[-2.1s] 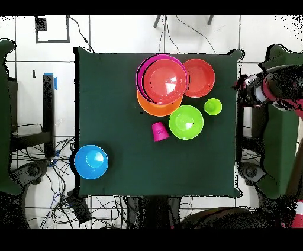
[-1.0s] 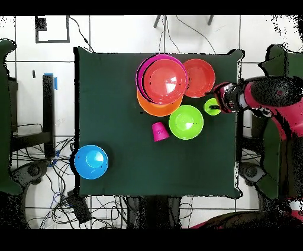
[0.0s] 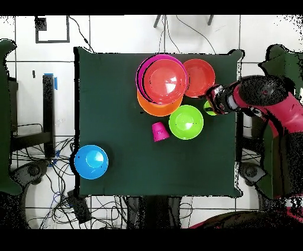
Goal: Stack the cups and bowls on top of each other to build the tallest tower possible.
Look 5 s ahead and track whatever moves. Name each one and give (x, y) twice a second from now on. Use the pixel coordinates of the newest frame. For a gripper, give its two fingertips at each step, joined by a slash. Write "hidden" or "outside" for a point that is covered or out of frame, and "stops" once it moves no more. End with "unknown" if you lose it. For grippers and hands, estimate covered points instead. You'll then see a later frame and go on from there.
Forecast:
gripper: (203, 98)/(207, 106) (203, 95)/(209, 103) (203, 89)/(209, 97) (214, 90)/(219, 98) (219, 85)/(224, 94) (220, 86)/(225, 95) (231, 89)/(235, 98) (232, 89)/(235, 98) (221, 89)/(224, 99) (210, 94)/(213, 102) (204, 94)/(207, 103)

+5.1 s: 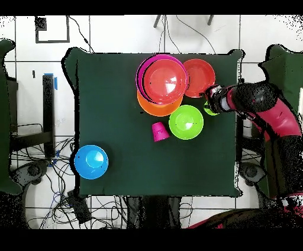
gripper: (203, 95)/(207, 103) (201, 97)/(204, 105) (201, 97)/(204, 106) (206, 94)/(210, 102) (211, 91)/(215, 99) (213, 89)/(217, 98) (217, 87)/(221, 95) (217, 86)/(221, 95) (213, 89)/(217, 98) stops

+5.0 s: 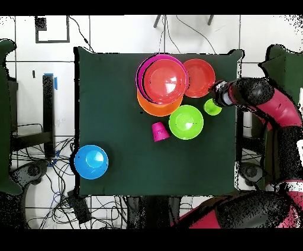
small green cup: (213, 107) (213, 106) (214, 104) (218, 102) (218, 101) (220, 99) (234, 99) (241, 93) (240, 85) (226, 81) (214, 84)
gripper: (212, 90)/(216, 98) (212, 89)/(216, 97) (212, 94)/(214, 97) (217, 94)/(217, 94) (217, 94)/(217, 94) (217, 91)/(217, 91) (230, 92)/(230, 92) (244, 84)/(244, 84) (241, 76)/(241, 76) (223, 71)/(223, 71) (210, 75)/(210, 75)

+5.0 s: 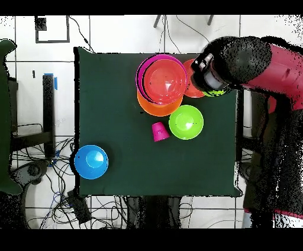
small green cup: (213, 85) (201, 80) (198, 78) hidden hidden hidden hidden hidden hidden hidden hidden
gripper: (207, 75)/(207, 75) (196, 68)/(196, 68) (196, 66)/(196, 66) (191, 62)/(191, 62) (182, 62)/(182, 62) (181, 63)/(181, 63) (181, 62)/(181, 62) (178, 61)/(178, 61) (175, 60)/(175, 60) (175, 59)/(175, 59) (172, 63)/(172, 63)

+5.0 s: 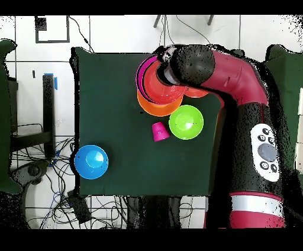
small green cup: hidden hidden (165, 90) (170, 92) (175, 93) (178, 93) (178, 94) (178, 95) (178, 95) (174, 94) (171, 94)
gripper: (173, 62)/(173, 62) (165, 74)/(165, 74) (155, 83)/(155, 83) (166, 85)/(166, 85) (171, 85)/(171, 85) (172, 85)/(172, 85) (173, 86)/(173, 86) (174, 86)/(174, 86) (176, 87)/(176, 87) (170, 86)/(170, 86) (167, 86)/(167, 86)

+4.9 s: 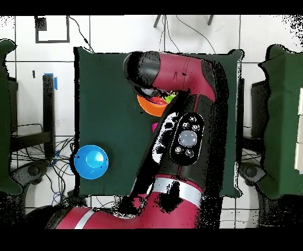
small green cup: (171, 94) (170, 94) (170, 93) (170, 92) (168, 87) (167, 81) (166, 78) (166, 77) (166, 78) (167, 80) (168, 82)
gripper: (167, 86)/(167, 86) (166, 85)/(166, 85) (166, 85)/(166, 85) (166, 85)/(166, 85) (166, 78)/(166, 78) (164, 71)/(164, 71) (164, 68)/(164, 68) (163, 68)/(163, 68) (163, 68)/(163, 68) (163, 70)/(163, 70) (165, 73)/(165, 73)

